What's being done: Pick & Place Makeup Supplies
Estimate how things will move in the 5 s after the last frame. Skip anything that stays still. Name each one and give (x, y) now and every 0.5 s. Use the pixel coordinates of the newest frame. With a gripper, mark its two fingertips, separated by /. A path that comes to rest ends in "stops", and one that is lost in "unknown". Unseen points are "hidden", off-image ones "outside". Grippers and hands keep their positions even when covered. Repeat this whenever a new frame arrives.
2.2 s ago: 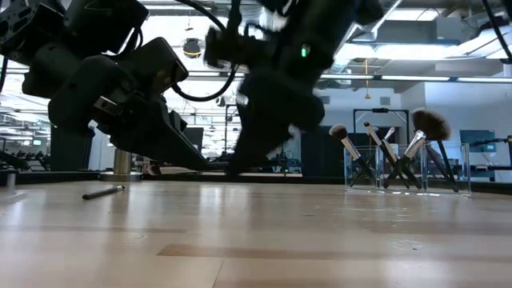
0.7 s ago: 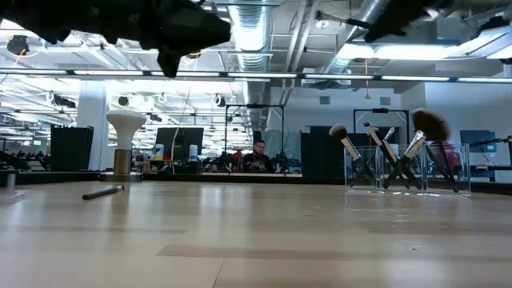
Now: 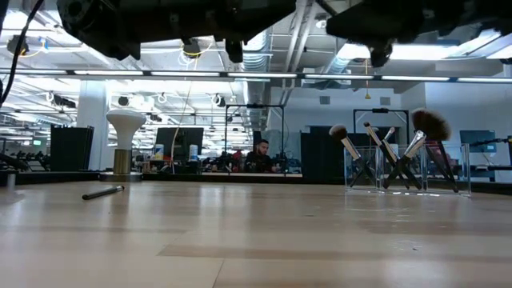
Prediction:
makeup brush with small round head: (319, 2) (290, 9) (291, 17) (314, 49) (338, 86) (343, 121) (352, 149) stops
robot's left gripper: (295, 6)/outside (295, 5)/outside (295, 4)/(296, 2) (297, 39)/(298, 37) (337, 77)/(338, 76) (341, 103)/(342, 103) (335, 107)/(341, 105) (336, 83)/(343, 78) (282, 34)/(283, 30) (163, 133)/(164, 127) (118, 175)/(122, 173)
robot's right gripper: (327, 27)/(326, 28) (295, 36)/(294, 38) (294, 47)/(293, 52) (353, 64)/(349, 70) (386, 63)/(383, 70) (381, 75)/(379, 81) (381, 75)/(379, 82) (381, 75)/(378, 81) (360, 68)/(359, 75) (334, 88)/(335, 94) (331, 84)/(332, 91)

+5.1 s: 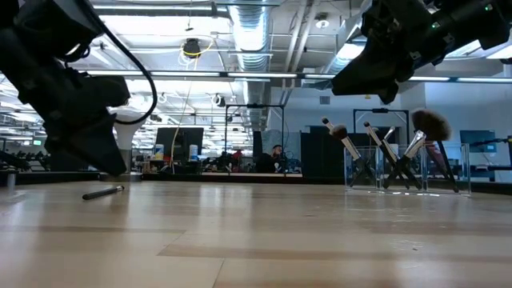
thin black makeup brush: (104, 193) (69, 191) (64, 189) (116, 155) (159, 121) (170, 105) (175, 98) (176, 99) (183, 98) (241, 88) (384, 70)
robot's left gripper: (119, 174)/(123, 172) (116, 193)/(122, 193) (130, 191)/(131, 191) (165, 161)/(165, 161) (207, 81)/(207, 80) (210, 64)/(210, 63) (211, 55)/(211, 54) (211, 54)/(211, 54) (211, 53)/(211, 49) (211, 57)/(212, 45) (211, 57)/(212, 45)
robot's right gripper: (331, 84)/(332, 91) (331, 84)/(332, 91) (331, 83)/(331, 90) (324, 81)/(325, 88) (267, 75)/(268, 84) (195, 78)/(199, 87) (191, 63)/(193, 72) (191, 69)/(192, 70) (192, 70)/(192, 71) (227, 80)/(227, 81) (388, 53)/(388, 53)

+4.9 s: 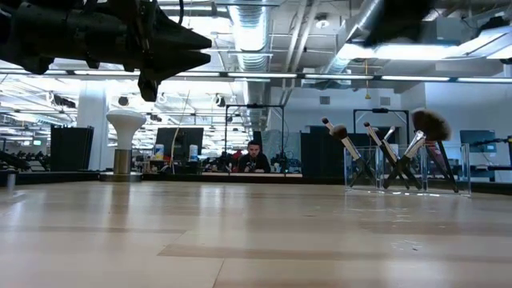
thin black makeup brush: (369, 58) (442, 120) (446, 150) (444, 154) (443, 157) stops
robot's left gripper: (211, 57)/(212, 45) (211, 58)/(212, 45) (211, 58)/(212, 45) (182, 5)/outside (136, 18)/(136, 18) (133, 24)/(133, 24) (140, 29)/(140, 29) (149, 40)/(149, 40) (151, 44)/(151, 44) (155, 55)/(155, 55) (155, 55)/(155, 55)
robot's right gripper: (358, 46)/(358, 46) (430, 85)/(431, 85) (429, 105)/(431, 107) (418, 24)/(416, 28) (451, 1)/(445, 6) outside outside (439, 18)/(432, 22) (416, 58)/(411, 61) (412, 61)/(408, 65) (412, 62)/(408, 65)

